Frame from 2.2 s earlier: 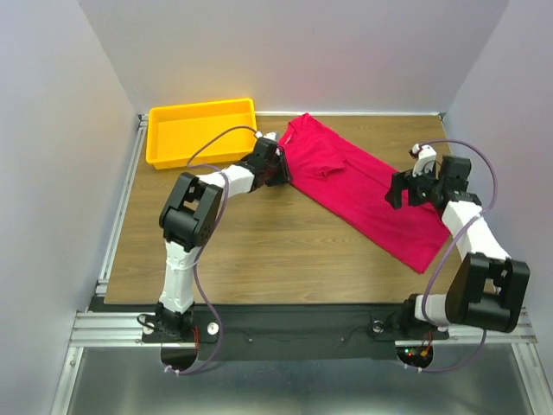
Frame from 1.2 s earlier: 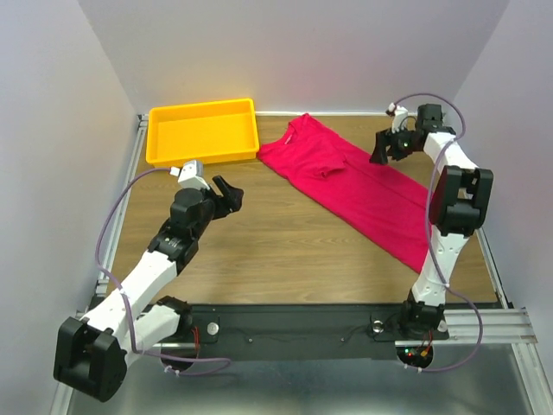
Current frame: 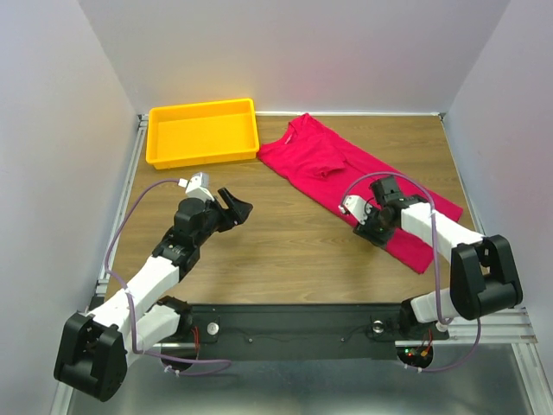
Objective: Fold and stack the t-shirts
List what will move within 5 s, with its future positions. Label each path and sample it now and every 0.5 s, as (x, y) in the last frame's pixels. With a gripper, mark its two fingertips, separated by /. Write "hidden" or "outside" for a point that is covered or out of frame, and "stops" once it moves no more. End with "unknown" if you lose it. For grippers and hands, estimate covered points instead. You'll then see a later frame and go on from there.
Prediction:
red t-shirt: (362, 192) (362, 192) (355, 199) (334, 211) (321, 215) (321, 215) (321, 215) (321, 215) (322, 214) (328, 207) (330, 203)
robot's left gripper: (234, 211)/(251, 205) (233, 212)/(250, 206) (232, 212)/(249, 206) (231, 213)/(247, 207) (228, 211)/(245, 205) (228, 213)/(245, 208) (230, 214)/(247, 209) (233, 212)/(250, 206) (234, 211)/(251, 206) (234, 213)/(252, 207) (245, 214)/(262, 212)
robot's right gripper: (375, 244)/(380, 231) (374, 244)/(374, 244) (367, 247)/(367, 247) (310, 263)/(310, 263) (283, 256)/(286, 248) (335, 146)/(347, 143) (334, 139)/(345, 142) (328, 135)/(336, 139) (330, 138)/(330, 138) (358, 132)/(358, 132) (360, 128)/(374, 135)

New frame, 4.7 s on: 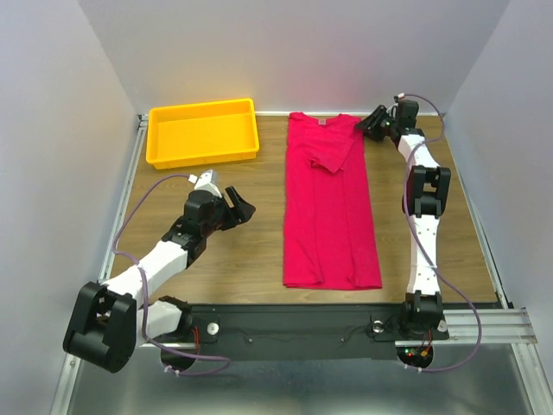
robot's left gripper: (236, 213)/(254, 208) (254, 219)/(270, 219) (272, 274)/(287, 275) (296, 278)/(312, 291) (305, 267)/(306, 294) (303, 275)/(299, 297) (302, 274)/(301, 281) (301, 277)/(301, 277) (300, 279)/(300, 279) (295, 282)/(295, 282) (298, 279)/(298, 279)
robot's right gripper: (357, 127)/(362, 132) (374, 138)/(394, 137) (379, 259)/(381, 233) (381, 285)/(376, 258) (366, 290)/(354, 267) (366, 290)/(358, 268) (365, 289)/(358, 267) (368, 293)/(359, 272) (372, 294)/(362, 276) (366, 295)/(358, 279) (359, 285)/(358, 278)

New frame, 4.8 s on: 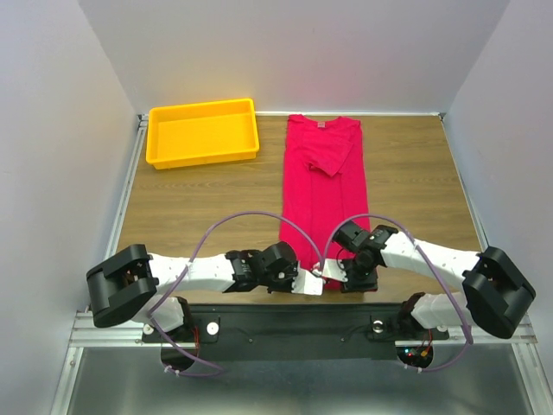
red t-shirt: (327, 205) (327, 205) (327, 205) (327, 202) (327, 191) (326, 181) (326, 176) (325, 173) stops
robot's left gripper: (293, 280)/(293, 280) (300, 277)/(300, 277) (298, 277)/(298, 277) (298, 272)/(298, 272) (303, 247)/(303, 247) (304, 210)/(304, 210) (302, 190)/(302, 190) (303, 176)/(303, 176) (303, 170)/(303, 170) stops
robot's right gripper: (363, 289)/(359, 278) (357, 280)/(357, 279) (357, 283)/(357, 282) (357, 272)/(357, 272) (362, 248)/(362, 248) (363, 208)/(363, 207) (356, 189)/(356, 189) (354, 179)/(354, 179) (356, 175)/(356, 175) stops

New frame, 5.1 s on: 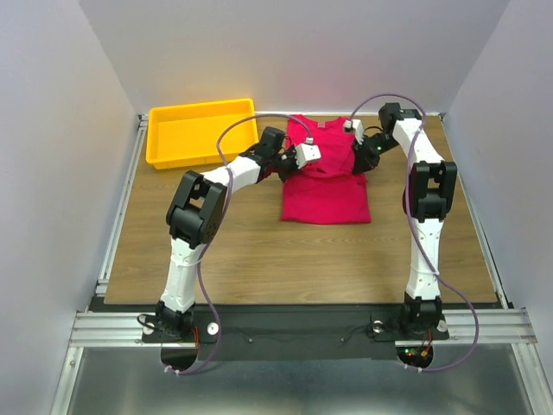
robot's left gripper: (301, 171)/(301, 171) (295, 146)/(302, 157) (295, 139)/(302, 146) (296, 173)/(303, 177) (291, 180)/(298, 183) (281, 162)/(294, 169) (266, 211)/(280, 215) (280, 206)/(285, 225) (288, 209)/(285, 225) (292, 209)/(290, 218) (290, 210)/(288, 220)
robot's right gripper: (354, 174)/(354, 173) (357, 150)/(365, 143) (353, 174)/(353, 174) (352, 184)/(352, 184) (361, 182)/(361, 182) (366, 173)/(370, 170) (368, 241)/(368, 220) (368, 233)/(368, 212) (366, 228)/(365, 209) stops

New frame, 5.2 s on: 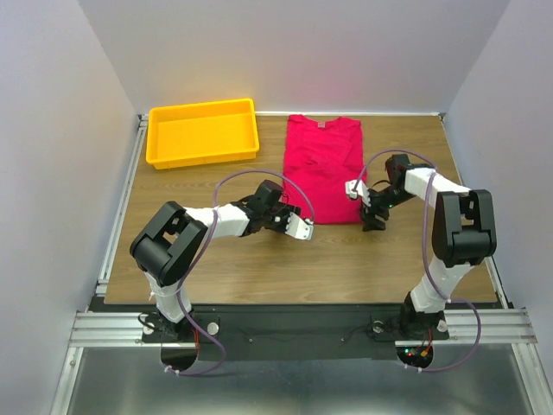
red t-shirt: (325, 170) (325, 170) (327, 172) (328, 178) (325, 191) (325, 201) (326, 203) (325, 201) (325, 200) stops
robot's left gripper: (289, 211)/(287, 221) (289, 213)/(288, 220) (290, 217)/(290, 217) (289, 213)/(289, 213) (286, 206)/(286, 206) (291, 205)/(291, 205) (287, 188)/(287, 188) (289, 173)/(289, 173) (287, 170)/(287, 170) stops
robot's right gripper: (363, 230)/(361, 212) (362, 224)/(362, 215) (365, 218)/(365, 218) (367, 218)/(367, 218) (374, 201)/(374, 201) (369, 198)/(369, 198) (367, 189)/(367, 189) (364, 174)/(364, 174) (361, 174)/(361, 174) (359, 172)/(359, 172) (358, 171)/(358, 171)

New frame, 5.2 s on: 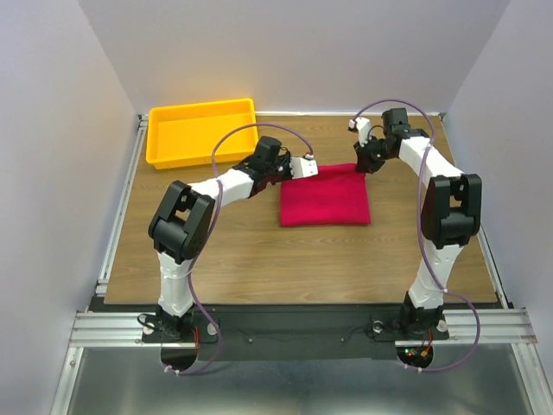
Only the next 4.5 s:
robot's left gripper: (287, 167)/(287, 167) (287, 166)/(287, 166) (286, 159)/(288, 166) (274, 125)/(286, 139) (291, 141)/(301, 149) (286, 162)/(295, 166) (277, 161)/(287, 164) (274, 148)/(285, 152) (282, 160)/(292, 163) (296, 199)/(304, 201)
robot's right gripper: (358, 170)/(358, 170) (358, 169)/(358, 169) (356, 169)/(361, 166) (364, 151)/(369, 149) (351, 161)/(351, 161) (357, 165)/(357, 165) (360, 166)/(360, 166) (363, 150)/(365, 150) (345, 187)/(346, 186) (341, 211)/(341, 211)

